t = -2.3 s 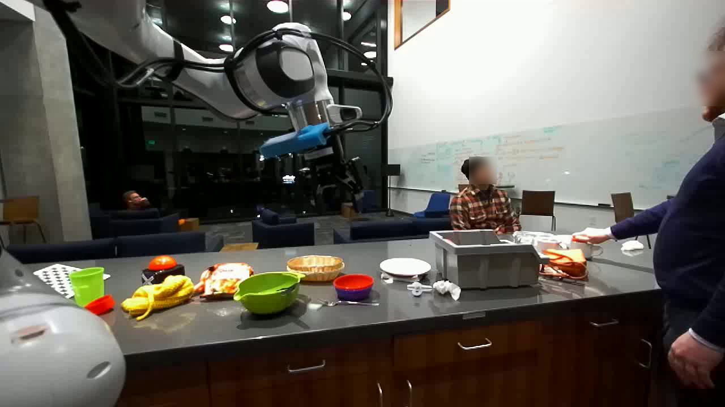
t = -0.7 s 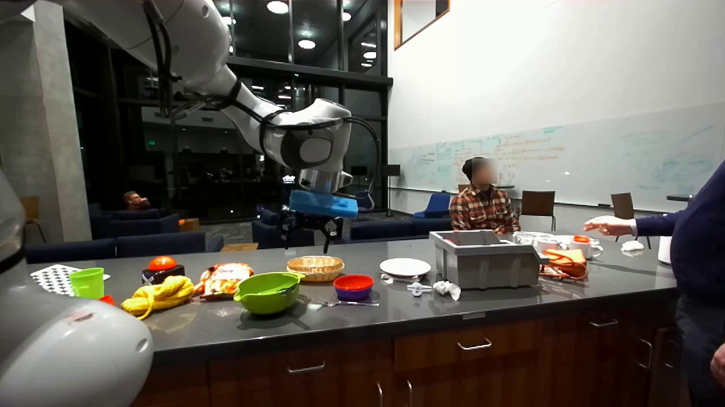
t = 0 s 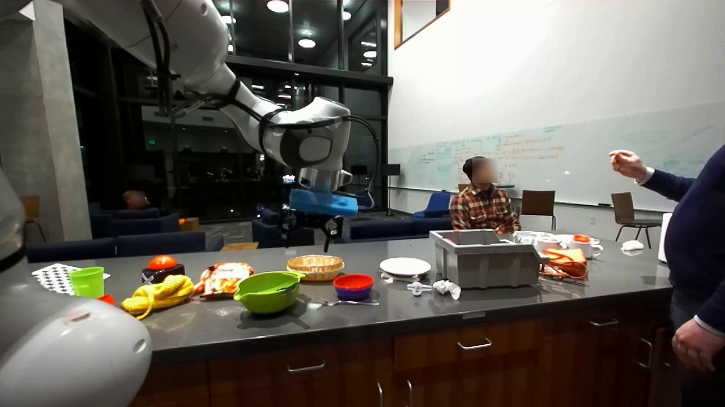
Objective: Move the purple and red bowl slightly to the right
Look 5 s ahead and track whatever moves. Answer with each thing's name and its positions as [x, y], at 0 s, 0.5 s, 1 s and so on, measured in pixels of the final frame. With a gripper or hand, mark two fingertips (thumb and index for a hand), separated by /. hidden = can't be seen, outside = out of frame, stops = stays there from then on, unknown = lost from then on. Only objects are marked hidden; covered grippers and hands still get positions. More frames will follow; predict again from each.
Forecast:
hand on the left: [613, 158]/[609, 154] [681, 103]/[690, 94] [691, 97]/[702, 88] [673, 115]/[680, 108] [655, 133]/[658, 128] [658, 136]/[661, 126] [664, 137]/[668, 120] [665, 138]/[669, 118] [665, 136]/[666, 117] [705, 101]/[708, 91] [621, 139]/[616, 139]
hand on the right: [674, 347]/[684, 367] [671, 350]/[682, 370] [674, 353]/[686, 374] [679, 357]/[691, 378] [684, 360]/[697, 382] [681, 359]/[694, 381] [678, 358]/[689, 380] [678, 358]/[690, 381] [675, 357]/[687, 379] [664, 353]/[676, 373] [660, 348]/[670, 369]
gripper: [325, 252]/[289, 249] [339, 247]/[306, 244] [343, 249]/[313, 245] [347, 254]/[320, 248] [347, 256]/[320, 249] [345, 258]/[318, 251] [347, 263]/[320, 257] [356, 271]/[329, 266] [366, 273]/[340, 269] [376, 272]/[351, 269] [380, 278]/[356, 274]

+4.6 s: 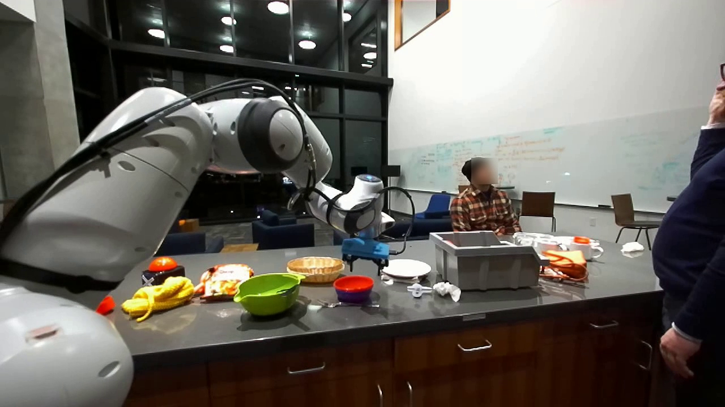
purple and red bowl: [353, 288] [353, 288] [353, 288] [353, 288] [353, 288] [352, 290] [352, 290] [355, 288] [361, 284] [376, 280] [386, 281]
hand on the left: [718, 90]/[723, 83] [607, 150]/[600, 151] [638, 188]/[631, 187] [672, 199]/[667, 196] [702, 208]/[698, 203] outside outside outside outside [718, 218]/[718, 212] [717, 219]/[717, 212]
hand on the right: [662, 352]/[673, 372] [659, 345]/[669, 367] [648, 320]/[656, 337] [670, 267]/[670, 276] [689, 222]/[683, 223] outside outside outside outside outside outside
gripper: [378, 273]/[353, 269] [381, 280]/[356, 276] [381, 287]/[357, 281] [380, 291]/[356, 285] [380, 295]/[356, 289] [374, 294]/[363, 291] [370, 291]/[368, 290] [371, 290]/[369, 289] [380, 284]/[378, 284] [395, 281]/[393, 281] [406, 284]/[404, 283]

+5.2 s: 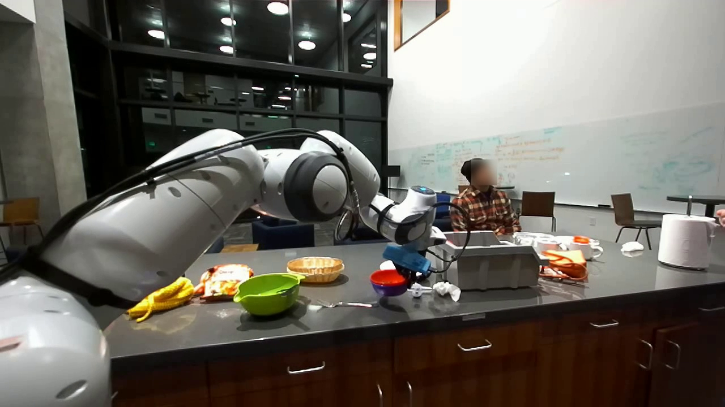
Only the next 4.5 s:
purple and red bowl: [390, 283] [396, 285] [402, 289] [408, 294] stops
gripper: [410, 286]/[407, 285] [417, 289]/[415, 288] [421, 294]/[419, 293] [427, 300]/[425, 299] [429, 303]/[427, 302] [433, 305]/[423, 299] [438, 300]/[415, 288] [425, 263]/[401, 254] [393, 245]/[368, 240] [375, 242]/[347, 238]

